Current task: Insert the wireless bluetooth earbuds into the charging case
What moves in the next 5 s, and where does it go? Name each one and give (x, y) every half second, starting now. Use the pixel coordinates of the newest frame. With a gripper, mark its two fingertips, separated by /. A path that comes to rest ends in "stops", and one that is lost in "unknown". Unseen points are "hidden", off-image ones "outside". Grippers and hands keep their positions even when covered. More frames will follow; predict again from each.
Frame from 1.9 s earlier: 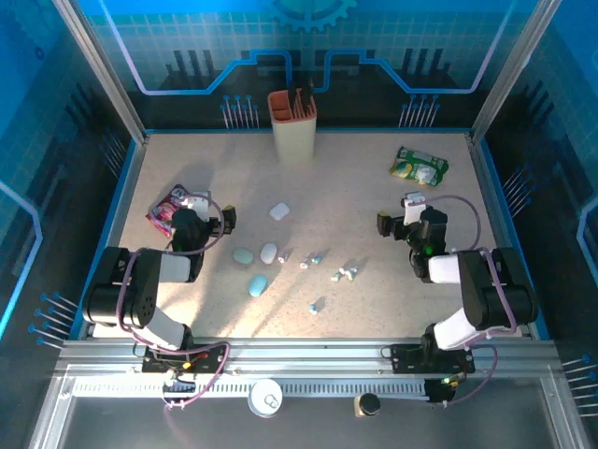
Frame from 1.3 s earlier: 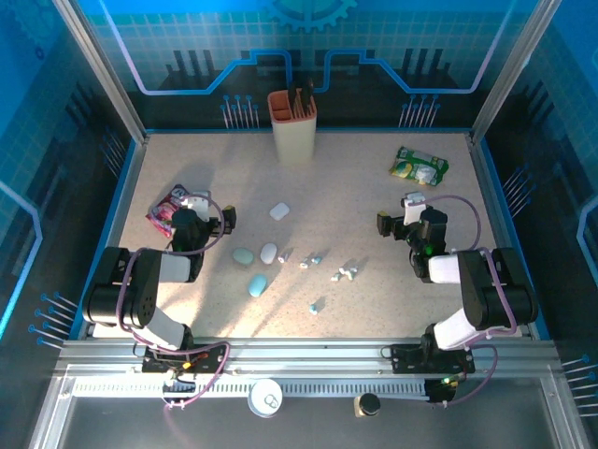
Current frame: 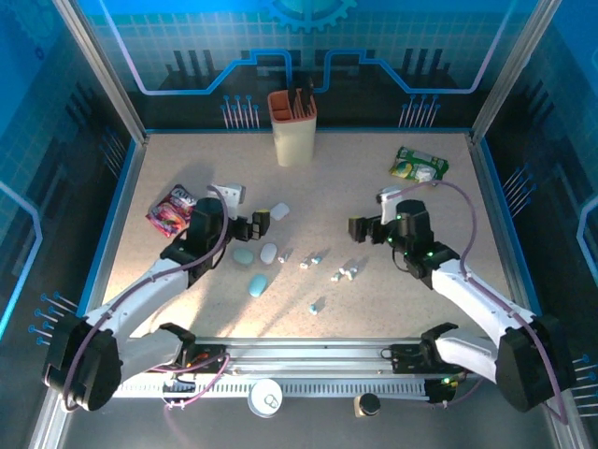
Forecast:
white charging case: (268, 253) (268, 253) (268, 253) hidden hidden (296, 233) (308, 238) (313, 239) (317, 230) (320, 221) (320, 218)
robot's left gripper: (233, 205)/(265, 212) (249, 235)/(279, 240) (258, 251)/(276, 254) (264, 252)/(279, 256) (266, 253)/(278, 256) (288, 234)/(299, 241) (308, 238)/(314, 250) (310, 240)/(315, 252) (309, 222)/(321, 248) (310, 211)/(321, 239) (316, 213)/(323, 234)
robot's right gripper: (354, 218)/(384, 211) (313, 264)/(339, 250) (306, 272)/(332, 259) (306, 271)/(332, 259) (309, 266)/(335, 256) (319, 243)/(340, 245) (312, 235)/(325, 240) (314, 241)/(319, 243) (325, 228)/(327, 231) (330, 218)/(330, 221) (330, 215)/(330, 217)

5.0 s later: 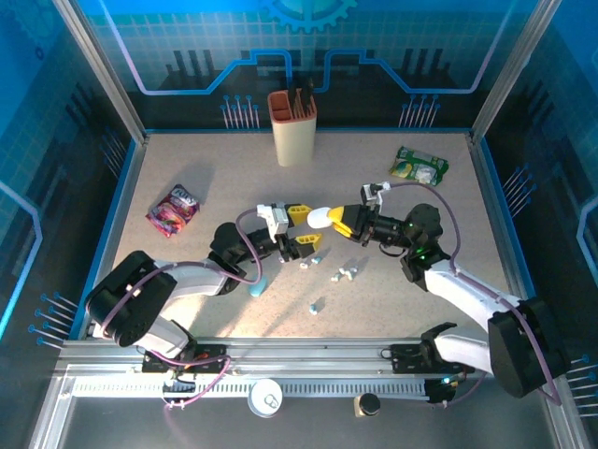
white charging case: (320, 218) (319, 216) (320, 221) (321, 226) (321, 236) (320, 242) (319, 242) (313, 237) (300, 227) (287, 217) (285, 216)
robot's left gripper: (316, 213)/(323, 234) (320, 213)/(325, 228) (321, 215)/(325, 227) (321, 229)/(324, 239) (321, 242)/(322, 253) (321, 244)/(322, 254) (321, 246)/(322, 257) (308, 236)/(309, 246) (289, 221)/(293, 231) stops
robot's right gripper: (330, 215)/(330, 217) (328, 213)/(328, 216) (329, 213)/(327, 218) (340, 213)/(347, 216) (324, 252)/(339, 222) (326, 250)/(342, 219) (331, 233)/(352, 206) (342, 227)/(365, 205) (328, 246)/(345, 246) (315, 256)/(331, 256) (335, 260)/(351, 259)

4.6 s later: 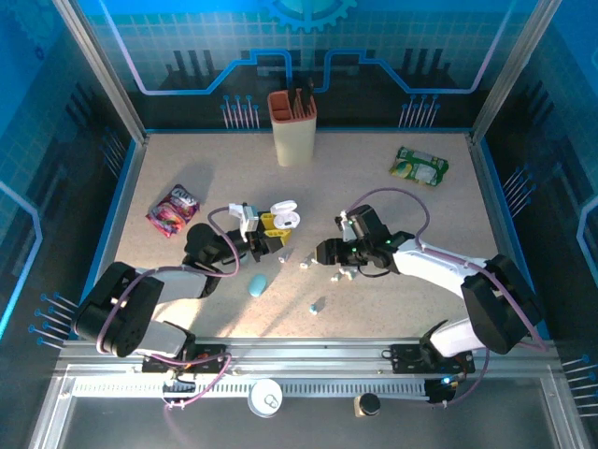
robot's right gripper: (319, 255)/(335, 256) (337, 261)/(352, 259) (337, 265)/(348, 261) (342, 271)/(348, 267) (344, 256)/(350, 253) (344, 255)/(353, 250) (342, 267)/(350, 263) (345, 265)/(348, 263) (346, 244)/(351, 242) (343, 244)/(355, 237) (348, 242)/(358, 237)

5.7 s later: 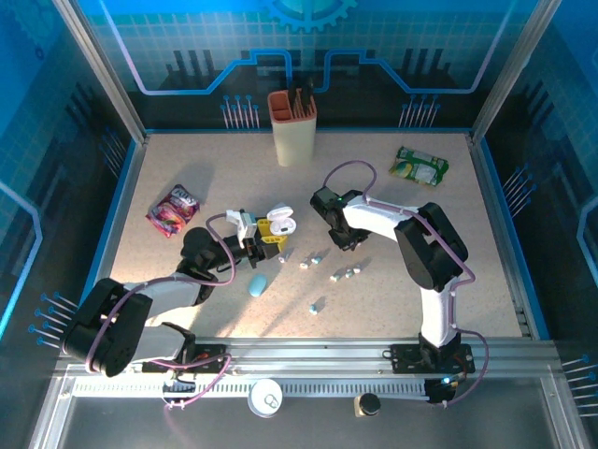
white charging case: (281, 222) (282, 222) (285, 222) (294, 220) (302, 219) (310, 218) (313, 218) (313, 219) (312, 220) (306, 222) (303, 222)
robot's left gripper: (283, 225)/(287, 235) (283, 226)/(287, 235) (285, 228)/(289, 237) (296, 225)/(300, 234) (306, 223)/(310, 231) (313, 223)/(317, 232) (314, 223)/(318, 232) (314, 223)/(317, 232) (311, 224)/(315, 233) (306, 228)/(310, 238) (304, 225)/(308, 234)
robot's right gripper: (355, 241)/(359, 238) (353, 241)/(358, 238) (360, 239)/(364, 240) (354, 231)/(359, 231) (339, 229)/(344, 230) (316, 219)/(321, 219) (307, 221)/(312, 220) (304, 222)/(314, 220) (343, 227)/(357, 225) (356, 260)/(369, 263) (344, 254)/(356, 256)

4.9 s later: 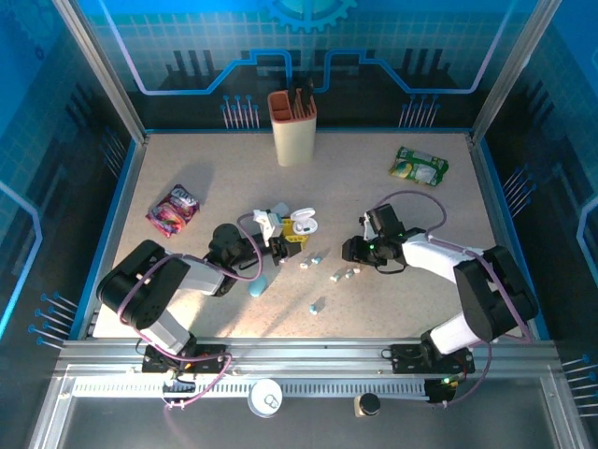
white charging case: (304, 222) (302, 221) (299, 222) (289, 219) (288, 217) (288, 217) (288, 217) (288, 218) (290, 220) (304, 225) (307, 232)
white earbud: (300, 227) (297, 226) (295, 229) (286, 224) (284, 223) (283, 223) (283, 223) (284, 223) (286, 225) (299, 231) (303, 237)
robot's left gripper: (304, 225)/(309, 235) (302, 225)/(307, 234) (300, 227)/(304, 236) (289, 222)/(294, 231) (288, 221)/(293, 230) (288, 221)/(293, 230) (288, 221)/(293, 230) (288, 222)/(293, 230) (290, 224)/(294, 233) (303, 229)/(307, 239) (308, 236)/(311, 246)
robot's right gripper: (345, 254)/(357, 257) (347, 259)/(358, 261) (355, 271)/(369, 271) (357, 261)/(368, 258) (354, 268)/(365, 264) (354, 269)/(364, 265) (355, 271)/(364, 267) (358, 269)/(363, 267) (352, 253)/(357, 252) (326, 233)/(331, 232) (312, 231)/(317, 229)

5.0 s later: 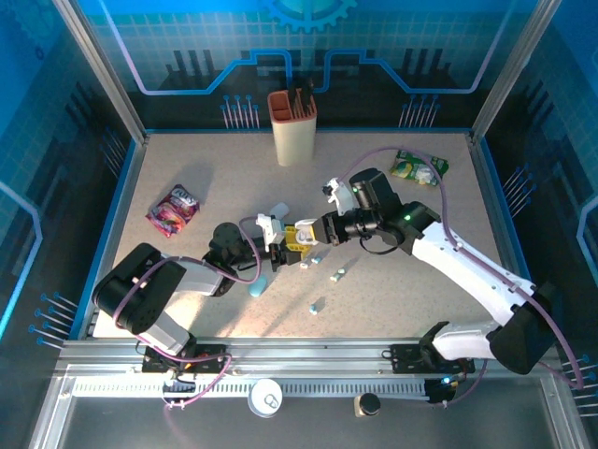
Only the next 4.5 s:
white charging case: (307, 232) (307, 232) (307, 232) (307, 231) (307, 232) (307, 233) (306, 233) (305, 231) (309, 230) (333, 229)
robot's left gripper: (308, 236)/(311, 246) (309, 235)/(311, 245) (308, 235)/(311, 245) (308, 235)/(311, 245) (308, 235)/(311, 245) (308, 234)/(310, 244) (308, 233)/(310, 243) (307, 231)/(309, 241) (305, 222)/(311, 247) (287, 222)/(303, 250)
robot's right gripper: (312, 231)/(317, 229) (312, 231)/(316, 229) (312, 232)/(318, 230) (310, 229)/(323, 223) (304, 226)/(319, 219) (310, 235)/(322, 229) (308, 231)/(323, 230) (309, 233)/(313, 234) (314, 232)/(318, 233) (337, 230)/(341, 232)

